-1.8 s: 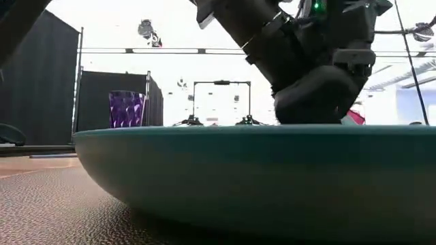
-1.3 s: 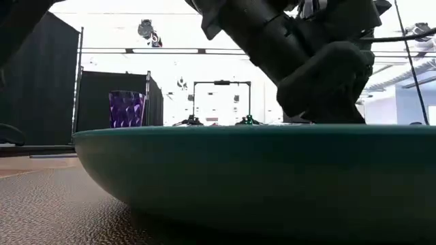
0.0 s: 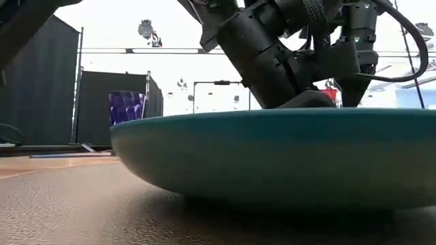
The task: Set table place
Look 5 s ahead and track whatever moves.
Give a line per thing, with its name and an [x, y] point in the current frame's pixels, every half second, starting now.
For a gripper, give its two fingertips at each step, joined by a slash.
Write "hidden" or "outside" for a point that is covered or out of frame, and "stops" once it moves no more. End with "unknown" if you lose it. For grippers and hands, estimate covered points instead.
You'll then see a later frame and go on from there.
teal plate: [294, 159] [301, 171] stops
light blue cloth napkin: hidden [332, 135] [316, 125] [268, 126] [225, 127] [207, 133] [189, 139] [183, 148] [181, 153] stops
left gripper: [335, 166]/[330, 163] [328, 148]/[324, 147] [294, 118]/[290, 117] [240, 108]/[236, 107] [194, 102]/[190, 102] [177, 114]/[173, 113] [160, 125]/[157, 124] [152, 135]/[156, 135] [158, 143]/[167, 143] [181, 148]/[189, 147] [204, 152]/[211, 151]
right gripper: [346, 118]/[352, 118] [331, 105]/[335, 105] [314, 93]/[317, 92] [286, 92]/[289, 92] [259, 93]/[263, 93] [241, 100]/[245, 101] [222, 107]/[226, 108] [233, 110]/[238, 112] [248, 114]/[253, 117] [256, 122]/[261, 124] [264, 130]/[268, 131]

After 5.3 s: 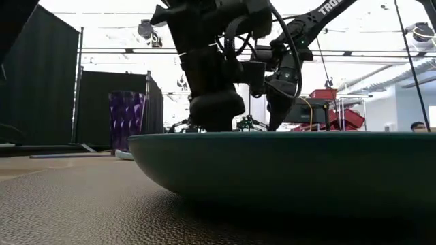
left gripper: [218, 155]/[225, 153] [216, 156]/[223, 154] [215, 158]/[221, 156] [211, 158]/[216, 156] [204, 158]/[209, 156] [196, 157]/[202, 155] [179, 156]/[185, 154] [165, 155]/[170, 154] stops
right gripper: [268, 135]/[272, 135] [268, 135]/[272, 135] [267, 135]/[271, 135] [267, 135]/[271, 136] [267, 135]/[271, 136] [268, 136]/[272, 137] [264, 136]/[270, 135] [255, 144]/[267, 144] [251, 150]/[263, 152] [252, 152]/[260, 153] [256, 152]/[261, 153]

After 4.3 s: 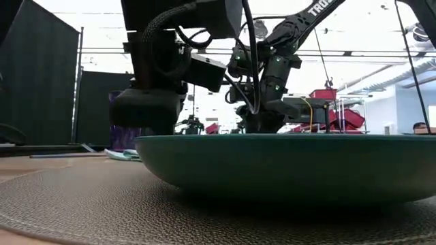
light blue cloth napkin: [184, 154] [184, 154] [184, 154] [196, 132] [208, 111] [219, 90] [228, 92] [236, 95] [232, 98] [231, 103] [254, 120]
left gripper: [163, 155]/[168, 154] [163, 155]/[168, 154] [163, 155]/[168, 154] [177, 112]/[181, 111] [190, 69]/[194, 68] [203, 26]/[206, 24] [210, 31]/[213, 29] [216, 35]/[220, 34] [205, 42]/[209, 41] [192, 53]/[196, 52] [191, 87]/[196, 86]
right gripper: [251, 151]/[260, 152] [255, 152]/[260, 153] [258, 152]/[262, 153] [259, 119]/[263, 120] [261, 85]/[264, 86] [262, 52]/[265, 52] [269, 54]/[272, 55] [276, 57]/[279, 57] [270, 59]/[274, 60] [275, 66]/[279, 67] [305, 90]/[310, 91]

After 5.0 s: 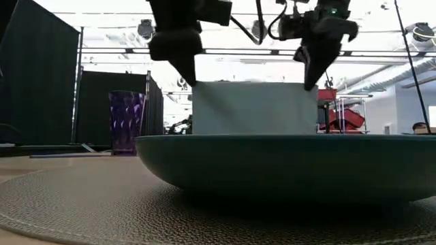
teal plate: [298, 169] [298, 169] [298, 169] [298, 169] [298, 169] [298, 169] [298, 169] [298, 169] [298, 169] [298, 169] [320, 171]
light blue cloth napkin: [254, 120] [255, 125] [251, 133] hidden hidden hidden hidden hidden hidden hidden hidden
left gripper: [191, 87]/[196, 86] [180, 114]/[184, 113] [181, 121]/[185, 120] [181, 121]/[186, 119] [180, 115]/[185, 114] [192, 114]/[196, 113] [222, 120]/[226, 118] [213, 135]/[221, 134] [204, 151]/[217, 150] [198, 155]/[210, 154] [180, 156]/[189, 154]
right gripper: [305, 90]/[310, 91] [301, 95]/[305, 96] [294, 115]/[298, 116] [289, 127]/[293, 129] [286, 135]/[291, 135] [288, 127]/[292, 128] [297, 97]/[300, 98] [299, 111]/[304, 112] [302, 125]/[307, 125] [315, 155]/[323, 157] [323, 156]/[330, 157]

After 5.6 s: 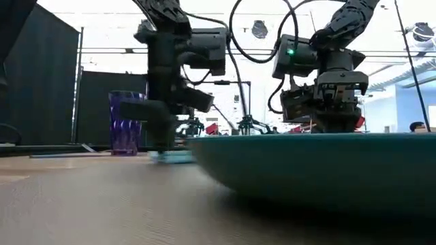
teal plate: [346, 173] [371, 174] [371, 174] [361, 171] stops
light blue cloth napkin: [211, 156] [140, 157] [78, 161] [72, 161] [72, 161] [71, 161] [66, 163] [62, 165] [60, 165] [45, 166] [45, 166]
left gripper: [159, 157]/[163, 155] [63, 161]/[71, 159] outside outside outside outside outside outside outside outside outside
right gripper: [334, 158]/[339, 159] [343, 159]/[349, 160] [343, 159]/[349, 160] [320, 153]/[331, 155] [263, 111]/[274, 110] [212, 102]/[244, 115] [211, 118]/[243, 124] [219, 115]/[247, 122] [220, 113]/[247, 121] [223, 114]/[248, 120] [208, 73]/[234, 86]

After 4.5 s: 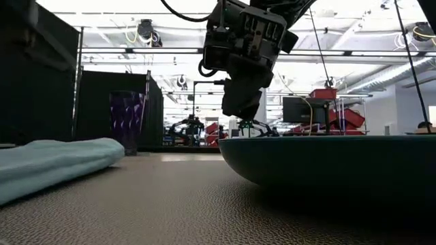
left gripper: outside outside outside outside outside [64, 70]/[52, 62] [47, 85]/[37, 79] [37, 85]/[25, 81] [29, 101]/[17, 96] outside outside
right gripper: [223, 114]/[248, 120] [208, 73]/[234, 86] [162, 29]/[228, 63] [231, 52]/[268, 59] [297, 34]/[308, 45] [288, 24]/[322, 67] [291, 24]/[321, 66] [290, 26]/[322, 64] [275, 11]/[307, 43] [254, 3]/[291, 39] [246, 3]/[285, 46]

